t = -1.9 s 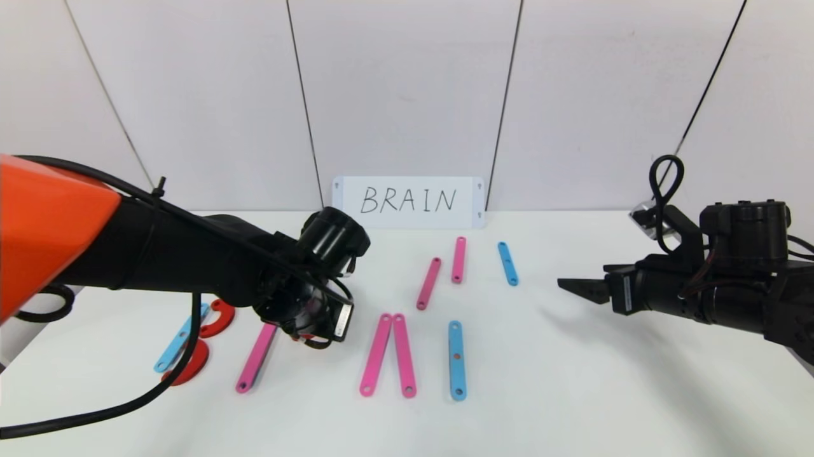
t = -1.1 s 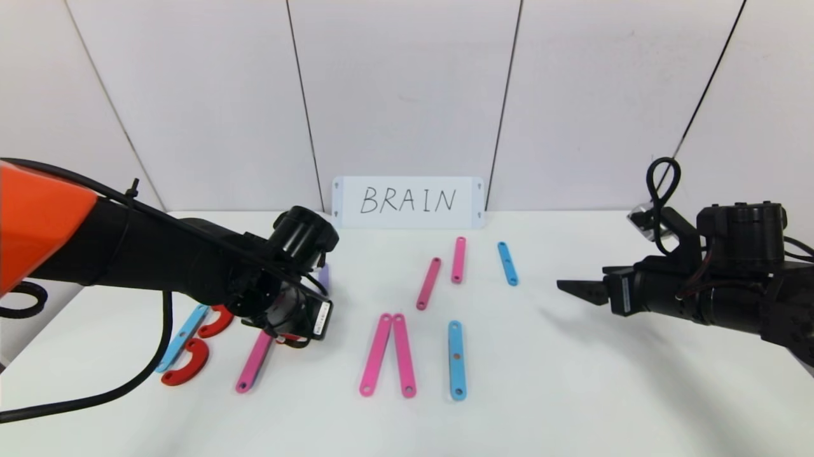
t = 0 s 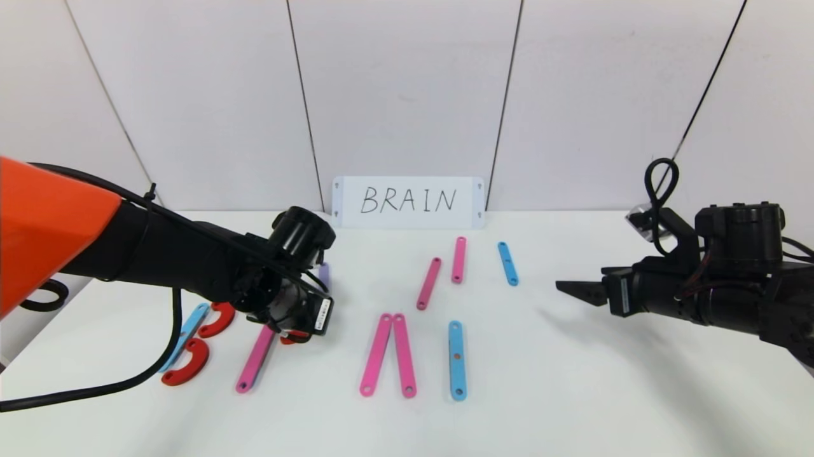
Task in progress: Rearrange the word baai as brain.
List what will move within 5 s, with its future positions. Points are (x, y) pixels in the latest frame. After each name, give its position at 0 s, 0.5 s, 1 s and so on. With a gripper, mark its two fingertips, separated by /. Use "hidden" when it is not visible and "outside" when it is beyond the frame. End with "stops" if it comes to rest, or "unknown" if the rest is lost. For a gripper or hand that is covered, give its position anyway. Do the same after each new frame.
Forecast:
short purple strip: (324, 277) (324, 277) (324, 277) (324, 277) (324, 277) (319, 277) (309, 273) (285, 294) (282, 330) (284, 349) (286, 366)
robot's left gripper: (293, 315)/(319, 321) (286, 291)/(341, 300) (292, 269)/(344, 269) (294, 270)/(343, 268) (310, 274)/(330, 273) (316, 274)/(322, 274) (304, 271)/(312, 270) (275, 292)/(283, 290) (276, 325)/(285, 321) (273, 343)/(283, 339) (278, 358)/(288, 353)

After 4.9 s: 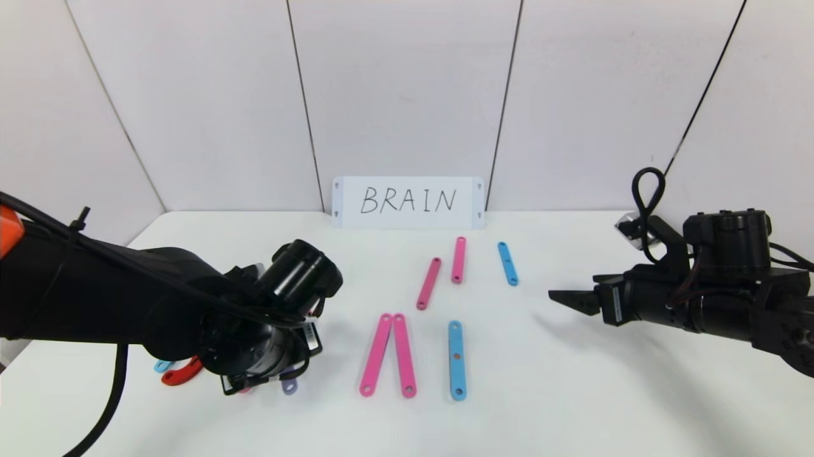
robot's left gripper: (279, 356)/(288, 352) (275, 364)/(284, 360) (278, 364)/(287, 360) (264, 369)/(299, 354) (260, 373)/(324, 344) (269, 362)/(334, 333) (260, 329)/(325, 318) (248, 259)/(299, 264) (224, 226)/(275, 231) stops
robot's right gripper: (554, 300)/(594, 287) (552, 301)/(593, 289) (551, 302)/(592, 290) (551, 305)/(591, 292) (550, 306)/(590, 292) (551, 303)/(592, 290) (550, 308)/(589, 294) (549, 303)/(589, 289) (547, 301)/(590, 287) (551, 295)/(599, 284) (544, 278)/(597, 266)

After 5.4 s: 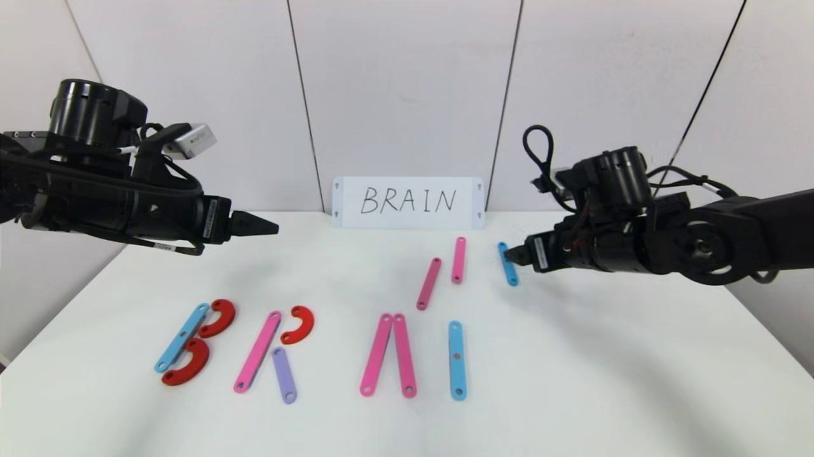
dark pink strip: (429, 283) (429, 283) (429, 283) (429, 283) (429, 283) (429, 283) (429, 283) (428, 283) (422, 279) (438, 268) (478, 297)
robot's right gripper: (508, 260)/(559, 248) (451, 264)/(500, 255) (422, 274)/(471, 262) (403, 280)/(451, 268) (400, 287)/(448, 277) (398, 292)/(445, 282) (398, 293)/(445, 283) (409, 292)/(436, 287) (420, 288)/(426, 287) (430, 270)/(437, 269) (478, 299)/(486, 298)

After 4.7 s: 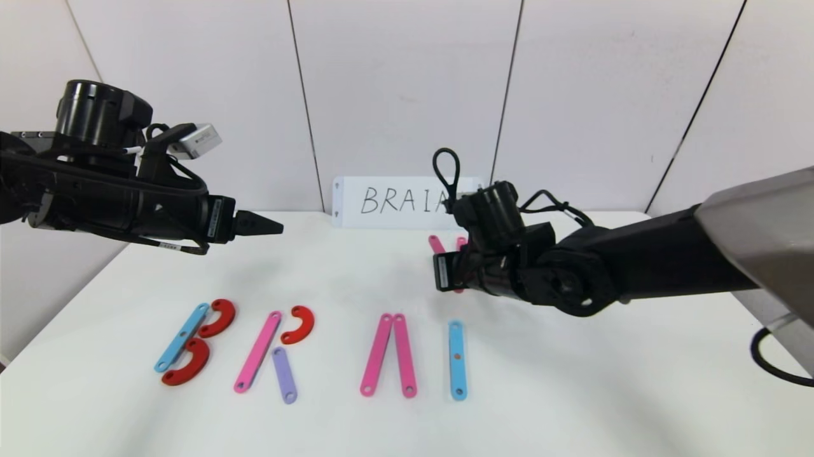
dark pink strip: (446, 264) (494, 314) (511, 334) stops
blue strip: hidden (507, 263) (507, 263) (507, 263) (507, 263) (507, 263) (507, 263) (507, 263) (510, 268) (518, 279) (525, 293)
robot's right gripper: (444, 273)/(451, 272) (496, 316)/(504, 316) (512, 344)/(520, 344) (504, 344)/(523, 345) (489, 333)/(546, 337) (496, 288)/(551, 288) (491, 266)/(539, 264) (487, 270)/(527, 269) (503, 272)/(513, 271) (508, 274)/(514, 274) (524, 303)/(531, 302)

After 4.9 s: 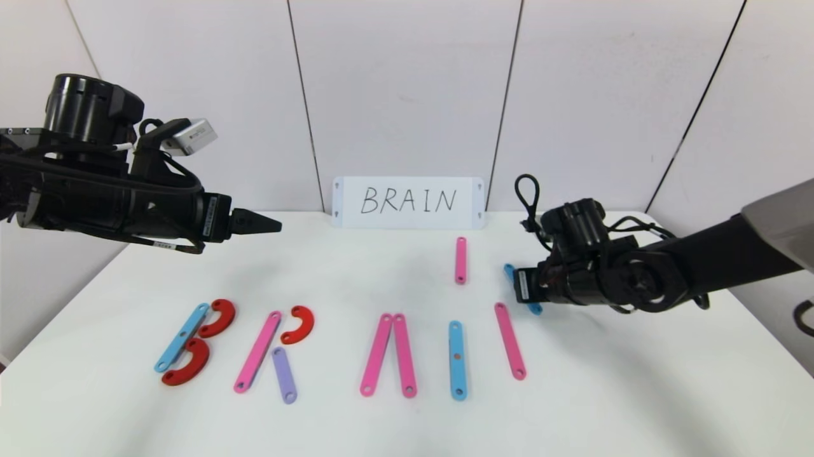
blue strip: (523, 288) (533, 308) (542, 326) (541, 334) stops
bright pink strip: (460, 260) (460, 260) (460, 260) (460, 260) (460, 260) (460, 260) (460, 260) (460, 260) (461, 260) (465, 258) (487, 252)
robot's right gripper: (518, 292)/(525, 291) (540, 324)/(546, 321) (538, 331)/(544, 329) (534, 337)/(547, 332) (515, 324)/(557, 310) (484, 272)/(532, 260) (449, 258)/(494, 249) (444, 267)/(486, 259) (453, 269)/(468, 265) (459, 267)/(465, 266) (478, 256)/(486, 255)

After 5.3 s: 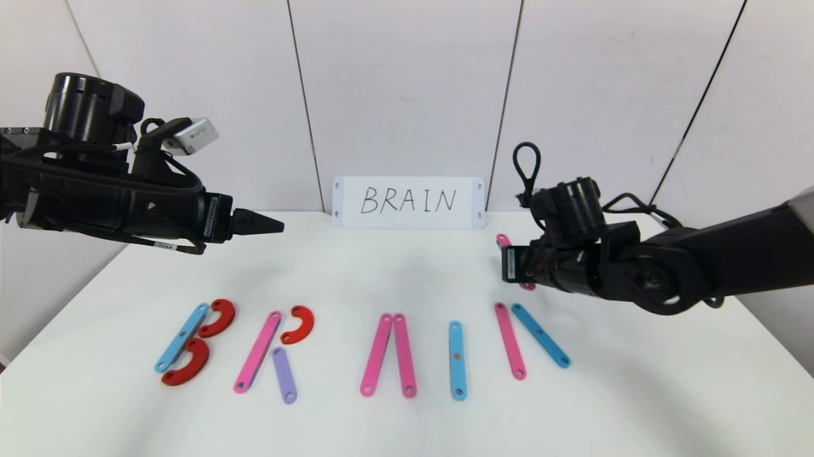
bright pink strip: (515, 261) (556, 296) (565, 312) (567, 325) (567, 330) stops
robot's left gripper: (229, 220)/(276, 226) (228, 220)/(275, 225) (228, 219)/(275, 225) (227, 219)/(275, 224) (227, 218)/(275, 224) (227, 218)/(274, 223) (226, 218)/(274, 224) (224, 216)/(271, 222) (193, 233)/(245, 242) (95, 285)/(154, 311) outside/(30, 427)
robot's right gripper: (508, 267)/(516, 267) (549, 302)/(558, 302) (558, 321)/(567, 321) (558, 329)/(567, 330) (560, 335)/(569, 335) (548, 334)/(583, 337) (539, 312)/(597, 317) (541, 286)/(599, 282) (617, 271)/(681, 266) (754, 322)/outside outside

